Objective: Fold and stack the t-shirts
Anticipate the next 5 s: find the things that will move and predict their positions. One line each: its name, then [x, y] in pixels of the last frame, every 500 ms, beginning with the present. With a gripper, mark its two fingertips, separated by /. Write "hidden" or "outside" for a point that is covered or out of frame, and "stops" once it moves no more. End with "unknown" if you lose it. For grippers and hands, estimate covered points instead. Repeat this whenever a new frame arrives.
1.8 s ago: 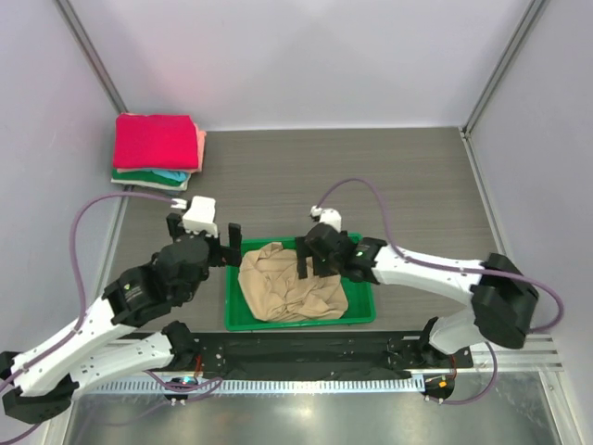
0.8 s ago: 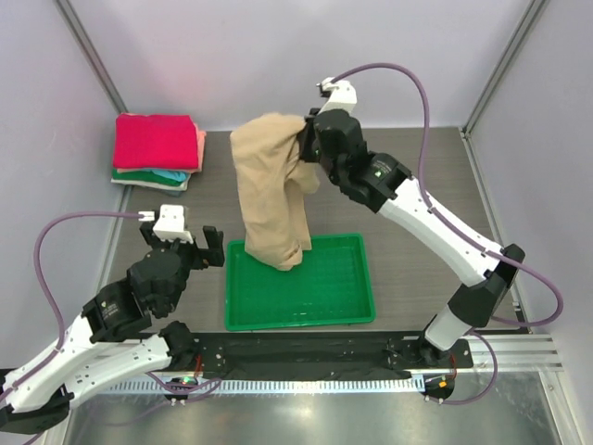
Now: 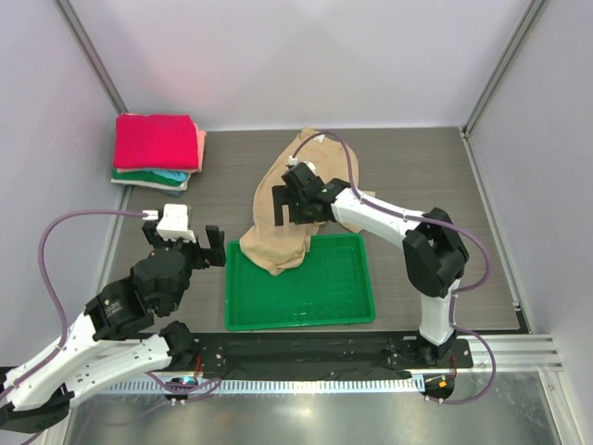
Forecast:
tan t-shirt: [301, 199] [304, 194] [308, 187] stops
green plastic tray: [299, 282] [299, 282] [299, 282] [299, 282] [302, 271] [343, 226] [418, 193] [442, 220] [445, 222] [459, 228] [481, 248]
robot's left gripper: [185, 228]/[224, 231] [184, 228]/[224, 231] [184, 228]/[223, 231] [185, 228]/[225, 231] [185, 228]/[224, 232] [186, 229]/[225, 232] [189, 229]/[228, 234] [198, 230]/[236, 236] [197, 230]/[236, 236] [190, 229]/[229, 233] [190, 229]/[229, 233]
robot's right gripper: [279, 222]/[309, 219] [283, 213]/[283, 213] [275, 166]/[306, 168] [351, 235]/[385, 238] [369, 261]/[371, 261] [392, 212]/[396, 213] [484, 229]/[486, 233] [490, 245]/[501, 279] [400, 161]/[425, 182] [381, 163]/[405, 177] [420, 202]/[428, 208]

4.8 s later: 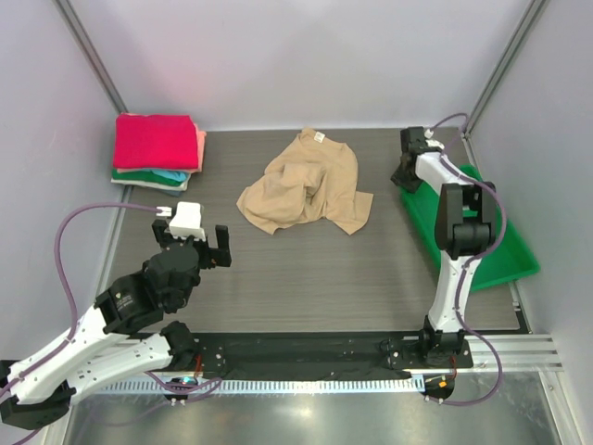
tan t-shirt: [308, 186] [308, 186] [308, 186] [308, 186] [308, 186] [308, 186] [300, 195] [295, 203] stops
green plastic tray: [468, 232] [499, 271] stops
robot's left gripper: [190, 229]/[229, 233] [191, 229]/[230, 234] [194, 229]/[233, 234] [238, 231]/[271, 231] [250, 233]/[279, 227] [268, 215]/[268, 215] [173, 216]/[199, 205] [197, 259]/[224, 246] [189, 262]/[215, 247] [187, 262]/[209, 245] [199, 275]/[221, 262]
robot's right gripper: [401, 186]/[409, 192] [439, 204]/[450, 216] [432, 186]/[457, 207] [362, 202]/[386, 212] [358, 207]/[375, 216] [361, 206]/[361, 206] [398, 203]/[399, 203] [388, 203]/[389, 203] [392, 200]/[393, 201] [379, 191]/[403, 205] [389, 216]/[412, 231]

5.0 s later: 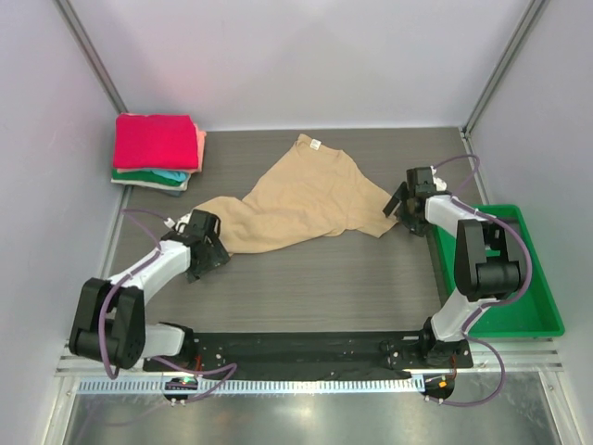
tan t-shirt: [298, 202] [298, 201] [301, 197] [277, 216] [285, 221] [285, 221] [285, 221] [282, 218] [272, 209] [306, 220] [327, 235]
robot's left gripper: [200, 276]/[222, 262] [215, 249]/[215, 249] [195, 218]/[195, 217] [183, 209]/[194, 202] [209, 249]/[225, 240] [229, 250]/[244, 241] [237, 246]/[242, 243] [235, 238]/[235, 238] [178, 176]/[178, 176] [74, 195]/[74, 195] [102, 168]/[102, 168]
robot's right gripper: [389, 216]/[411, 231] [387, 213]/[388, 213] [401, 191]/[401, 192] [404, 152]/[404, 153] [390, 179]/[390, 179] [384, 179]/[384, 179] [382, 181]/[383, 182] [382, 185]/[382, 185] [406, 138]/[407, 138] [531, 124]/[532, 125] [504, 80]/[504, 80]

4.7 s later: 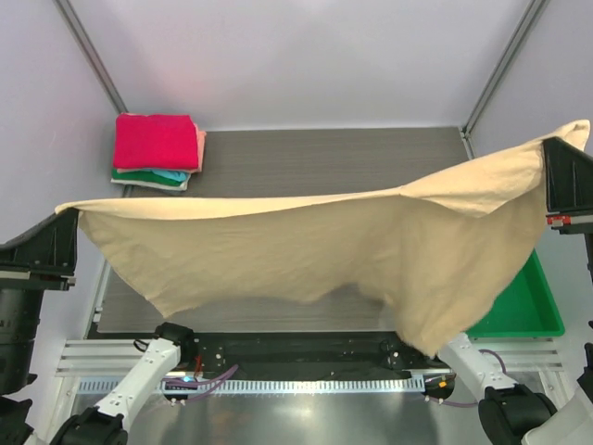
tan t-shirt: [343, 241] [313, 230] [283, 243] [282, 243] [282, 243] [294, 235] [303, 230] stops
robot's left gripper: [74, 200]/[74, 200] [162, 145]/[162, 145] [175, 183]/[201, 168] [170, 223]/[198, 209] [175, 249]/[201, 234] [175, 251]/[201, 237] [176, 251]/[201, 236] [181, 262]/[201, 244] [175, 292]/[189, 269] [181, 293]/[190, 273] [188, 278]/[188, 278]
robot's right gripper: [551, 128]/[551, 129] [432, 80]/[433, 81] [374, 147]/[401, 160] [324, 163]/[350, 171] [310, 179]/[333, 186] [322, 169]/[344, 178] [342, 161]/[362, 172] [329, 156]/[354, 166] [343, 224]/[370, 233] [359, 240]/[386, 250] [361, 289]/[390, 300]

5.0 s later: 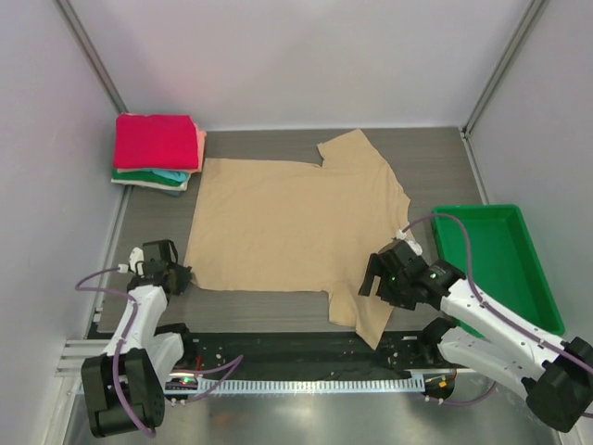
tan t-shirt: [305, 229] [305, 229] [305, 229] [305, 224] [305, 208] [306, 198] [306, 198] [306, 198] [306, 198] [305, 201] [302, 217]
robot's left gripper: [188, 278]/[188, 278] [189, 279]/[189, 279] [189, 279]/[189, 279] [185, 267]/[185, 267] [185, 233]/[185, 233] [194, 205]/[202, 194] [188, 238]/[206, 220] [193, 253]/[208, 234] [196, 246]/[207, 230] [203, 224]/[203, 224] [181, 203]/[181, 202]
robot's right gripper: [360, 292]/[389, 302] [356, 323]/[373, 326] [349, 321]/[364, 323] [358, 287]/[358, 287] [372, 223]/[372, 223] [371, 187]/[394, 195] [383, 211]/[411, 225] [398, 238]/[420, 252] [402, 243]/[414, 250] [403, 231]/[404, 231] [415, 202]/[415, 202]

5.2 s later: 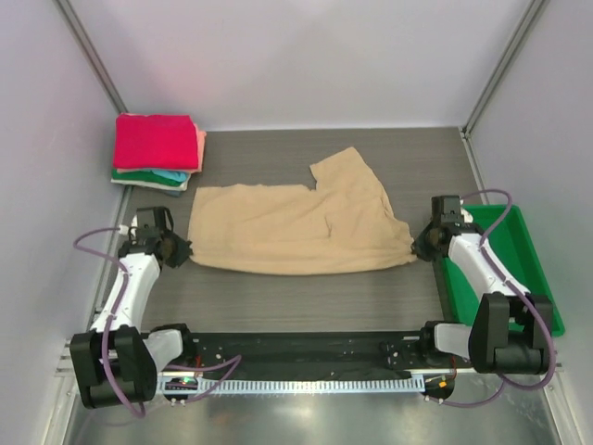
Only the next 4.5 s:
robot's left gripper: [189, 252]/[189, 252] [185, 262]/[186, 261] [167, 265]/[183, 239] [170, 257]/[191, 236] [173, 254]/[194, 235] stops
robot's right gripper: [416, 253]/[416, 253] [418, 260]/[421, 263] [409, 235]/[428, 257] [361, 176]/[387, 188] [350, 154]/[376, 161] [347, 153]/[372, 158] [348, 152]/[373, 156] [343, 151]/[366, 155] [349, 151]/[355, 152] [348, 158]/[348, 158]

